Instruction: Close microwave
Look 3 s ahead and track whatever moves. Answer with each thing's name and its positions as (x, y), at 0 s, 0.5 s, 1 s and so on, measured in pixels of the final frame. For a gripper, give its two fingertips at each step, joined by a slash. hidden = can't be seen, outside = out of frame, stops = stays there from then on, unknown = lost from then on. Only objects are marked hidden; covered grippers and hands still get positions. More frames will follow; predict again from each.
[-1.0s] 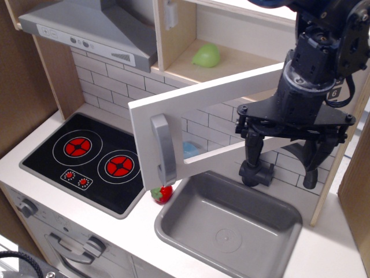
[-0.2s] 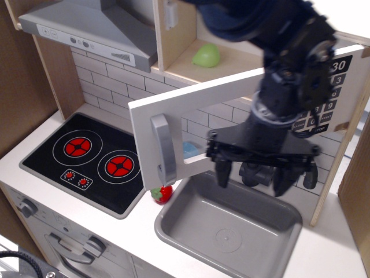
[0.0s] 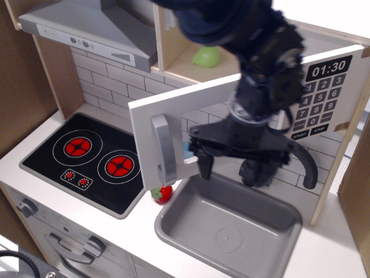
white microwave door: (254, 115) (249, 95) (249, 78) (254, 66) (257, 61) stops
black robot gripper: (205, 178)/(259, 186) (201, 143)/(251, 145) (208, 117)/(253, 119) (209, 103)/(253, 103) (208, 97)/(251, 95) (208, 94)/(251, 92) (191, 115)/(235, 116)

